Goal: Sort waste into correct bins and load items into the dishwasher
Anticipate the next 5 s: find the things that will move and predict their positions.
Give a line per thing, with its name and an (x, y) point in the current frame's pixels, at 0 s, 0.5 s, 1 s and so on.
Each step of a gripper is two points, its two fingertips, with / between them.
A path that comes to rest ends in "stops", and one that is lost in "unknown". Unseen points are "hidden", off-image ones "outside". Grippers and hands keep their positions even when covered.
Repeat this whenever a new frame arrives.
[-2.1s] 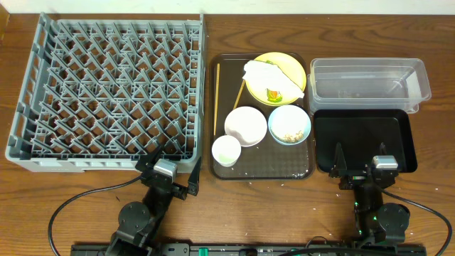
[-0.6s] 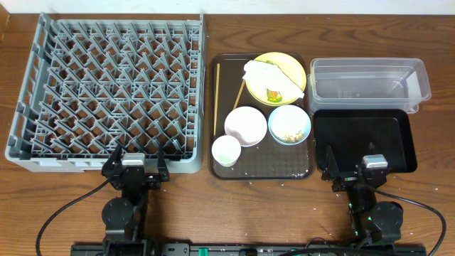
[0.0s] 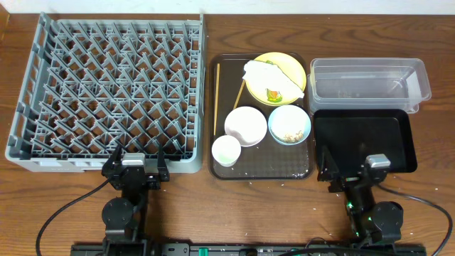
white paper napkin: (272, 78) (272, 78) (272, 78) (272, 78) (272, 78) (269, 77) (268, 77) (268, 75) (284, 48) (342, 55) (351, 66)
yellow-green snack wrapper: (272, 82) (272, 82) (272, 82) (272, 82) (272, 82) (273, 84) (274, 84) (275, 81) (293, 59) (342, 68) (352, 77)
robot's right gripper: (324, 147)/(358, 145) (326, 144)/(344, 145) (314, 110)/(344, 104) (265, 74)/(298, 60) (252, 63)/(283, 50) (255, 81)/(279, 69) (264, 80)/(269, 78) (269, 76)/(269, 76) (285, 40)/(285, 40) (351, 54)/(351, 54) (342, 62)/(360, 65)

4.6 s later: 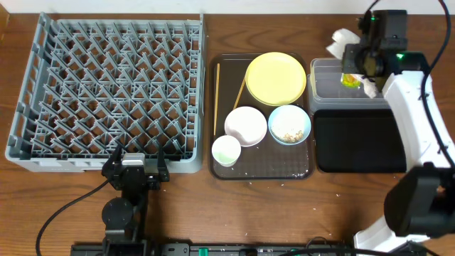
white paper napkin: (354, 60) (350, 67) (347, 73) (344, 77) (349, 86) (354, 93) stops
yellow-green snack wrapper: (352, 72) (352, 78) (352, 84) (351, 88) (350, 88) (351, 89) (351, 89) (350, 89) hidden hidden (350, 89)
robot's right gripper: (355, 59)/(355, 59) (335, 59)/(367, 63) (338, 59)/(366, 65) (346, 67)/(346, 67) (347, 81)/(347, 81) (372, 92)/(372, 92) (372, 64)/(376, 68) (315, 74)/(319, 74) (272, 117)/(282, 111) (273, 138)/(291, 127) (280, 145)/(288, 140)

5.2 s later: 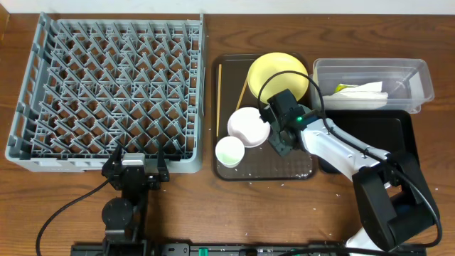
light blue bowl: (296, 124) (298, 124) (298, 123) hidden hidden (341, 122) (353, 123) (364, 125) (371, 123) stops
robot's right gripper: (284, 139)/(284, 139) (285, 136)/(286, 136) (283, 134)/(283, 134) (275, 121)/(275, 121) (309, 107)/(309, 107) (325, 120)/(325, 120) (342, 125)/(342, 125) (355, 126)/(355, 126) (359, 124)/(359, 124) (361, 122)/(361, 122) (367, 123)/(367, 123)

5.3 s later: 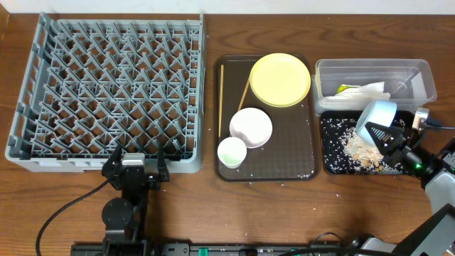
light blue bowl: (376, 122) (376, 121) (375, 120) (374, 119) (375, 119) (380, 122) (382, 124) (385, 124) (386, 122) (385, 119) (381, 116)
robot's right gripper: (368, 124)/(368, 124) (367, 124)/(367, 124) (363, 124)/(363, 124) (355, 121)/(355, 121) (366, 123)/(366, 123) (379, 126)/(379, 126) (378, 127)/(378, 127) (375, 126)/(375, 126) (377, 123)/(377, 123) stops

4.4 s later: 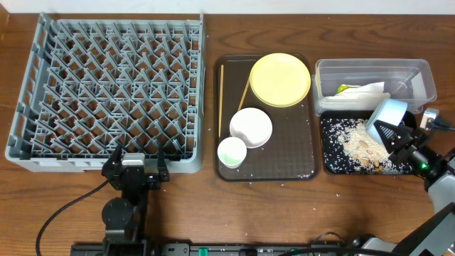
light blue bowl: (386, 120) (382, 117) (378, 113) (355, 106) (306, 93) (291, 72) (289, 102) (293, 123) (296, 137) (298, 139) (297, 142)
robot's right gripper: (377, 122)/(377, 122) (378, 121)/(378, 121) (376, 120)/(376, 120) (334, 97)/(334, 97) (291, 89)/(291, 89) (274, 78)/(274, 78) (270, 110)/(270, 110) (282, 129)/(282, 129) (277, 140)/(277, 140) (282, 142)/(284, 141) (275, 144)/(286, 141)

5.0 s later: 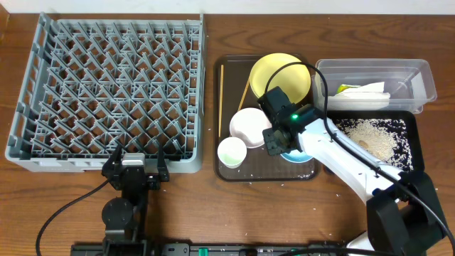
white cup: (232, 152) (232, 152) (232, 152) (232, 148) (232, 136) (246, 121) (262, 111) (267, 98) (264, 83) (261, 68) (258, 63)
robot's left gripper: (120, 147)/(158, 146) (120, 147)/(158, 146) (120, 147)/(158, 146) (120, 147)/(158, 146) (120, 147)/(158, 146) (120, 147)/(158, 146) (125, 145)/(162, 146) (132, 121)/(171, 127) (176, 58)/(204, 77) (220, 75)/(229, 107) (236, 66)/(241, 111)
robot's right gripper: (275, 144)/(286, 141) (251, 125)/(265, 120) (239, 142)/(249, 137) (240, 145)/(243, 144) (243, 135)/(243, 135) (265, 111)/(265, 111) (271, 107)/(271, 107) (288, 90)/(288, 90) (295, 68)/(295, 68) (282, 49)/(282, 49) (267, 49)/(267, 49)

